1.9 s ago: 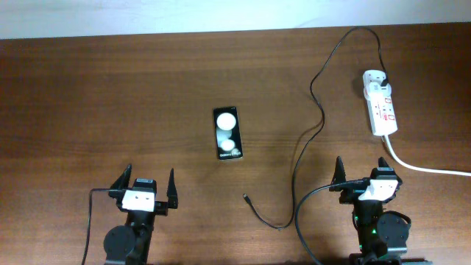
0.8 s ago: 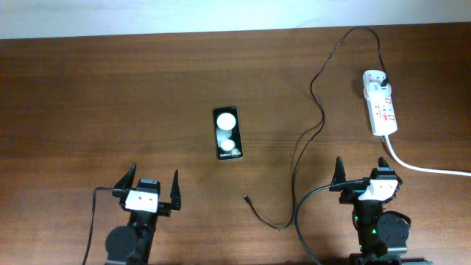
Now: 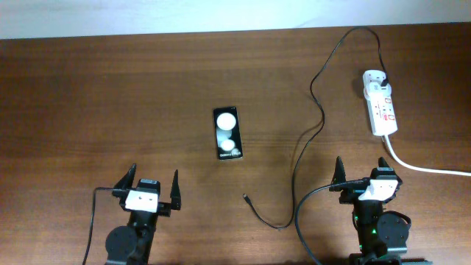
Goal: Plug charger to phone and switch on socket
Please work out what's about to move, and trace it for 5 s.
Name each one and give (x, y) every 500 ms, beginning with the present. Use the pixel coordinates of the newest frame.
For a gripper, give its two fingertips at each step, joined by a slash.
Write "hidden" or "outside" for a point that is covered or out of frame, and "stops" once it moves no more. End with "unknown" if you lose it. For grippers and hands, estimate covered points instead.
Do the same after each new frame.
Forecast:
robot's left gripper: (136, 165)/(175, 171) (133, 165)/(173, 170) (129, 162)/(169, 165) (107, 152)/(155, 155) (122, 105)/(168, 115) (154, 112)/(191, 120) (142, 116)/(180, 113) (150, 128)/(186, 124) (174, 140)/(200, 136) (186, 147)/(220, 146) (188, 140)/(221, 138)

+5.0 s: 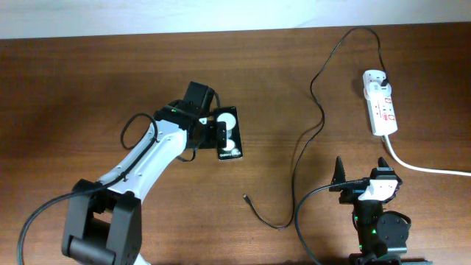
robot's left gripper: (188, 140)/(221, 138) (185, 139)/(218, 136) (185, 139)/(218, 136) (185, 139)/(218, 136) (185, 140)/(218, 137) (185, 139)/(218, 136) (188, 131)/(220, 127) (187, 116)/(221, 110) (193, 127)/(224, 122) (211, 130)/(242, 126) (213, 132)/(244, 129)

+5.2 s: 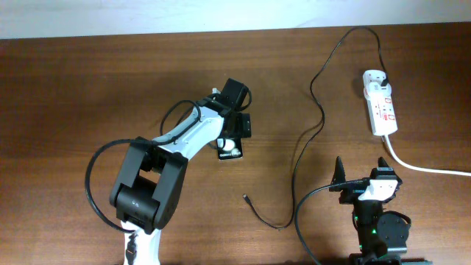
black smartphone: (227, 133) (227, 133) (227, 133) (227, 133) (227, 133) (227, 133) (227, 133) (223, 134) (216, 135) (205, 139) (198, 142)
robot's left gripper: (213, 132)/(244, 129) (213, 132)/(244, 129) (213, 132)/(244, 129) (213, 132)/(244, 129) (213, 132)/(243, 129) (213, 131)/(244, 129) (214, 132)/(245, 129) (208, 133)/(239, 132) (197, 135)/(228, 131) (203, 140)/(233, 136) (184, 132)/(215, 133)

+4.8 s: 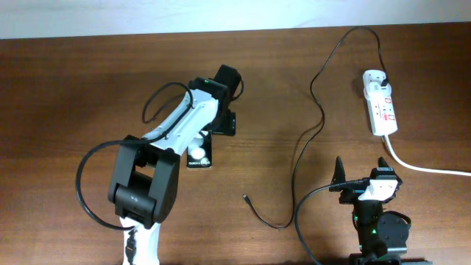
robot's left gripper: (192, 127)/(224, 130) (184, 139)/(215, 137) (189, 138)/(220, 138) (190, 138)/(220, 137) (190, 137)/(221, 137) (190, 137)/(221, 137) (190, 137)/(221, 137) (189, 142)/(220, 143) (187, 143)/(218, 144) (187, 141)/(217, 142) (188, 140)/(215, 141)

